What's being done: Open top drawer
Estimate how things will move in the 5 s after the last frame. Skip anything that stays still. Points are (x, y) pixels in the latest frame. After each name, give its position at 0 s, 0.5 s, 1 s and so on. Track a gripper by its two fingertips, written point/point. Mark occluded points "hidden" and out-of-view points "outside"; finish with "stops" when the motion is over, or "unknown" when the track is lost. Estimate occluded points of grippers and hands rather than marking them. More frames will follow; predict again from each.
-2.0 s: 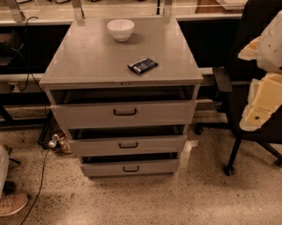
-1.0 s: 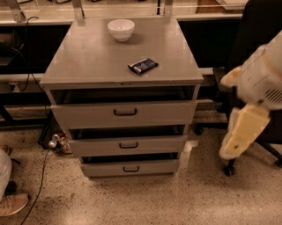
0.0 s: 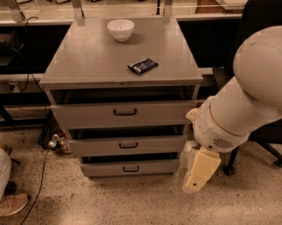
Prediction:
grey drawer with black handle: (124, 108) (124, 108) (124, 108) (124, 108) (124, 108) (124, 108) (124, 108) (124, 108) (124, 109) (124, 109) (123, 115)
robot gripper: (186, 116)/(188, 190) (171, 112)/(170, 180) (147, 104)/(146, 160) (148, 103)/(148, 160) (156, 95)/(156, 149) (164, 88)/(164, 137) (167, 87)/(166, 133) (165, 87)/(164, 131) (165, 92)/(163, 127) (166, 98)/(163, 121) (168, 111)/(167, 124)

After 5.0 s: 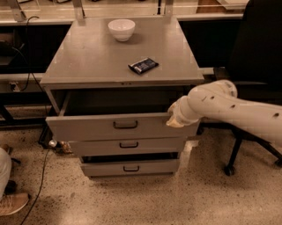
grey drawer with black handle: (123, 115) (123, 117) (123, 117) (122, 121) (122, 124) (122, 126) (122, 127) (122, 130) (122, 131) stops
robot gripper: (168, 111)/(167, 124) (169, 114)/(168, 127) (171, 116)/(170, 129) (173, 123)/(171, 136) (175, 129)/(173, 142) (176, 132)/(174, 145) (177, 135)/(175, 149) (178, 140)/(176, 154) (178, 142)/(176, 156) (179, 146)/(177, 159) (181, 145)/(177, 167)

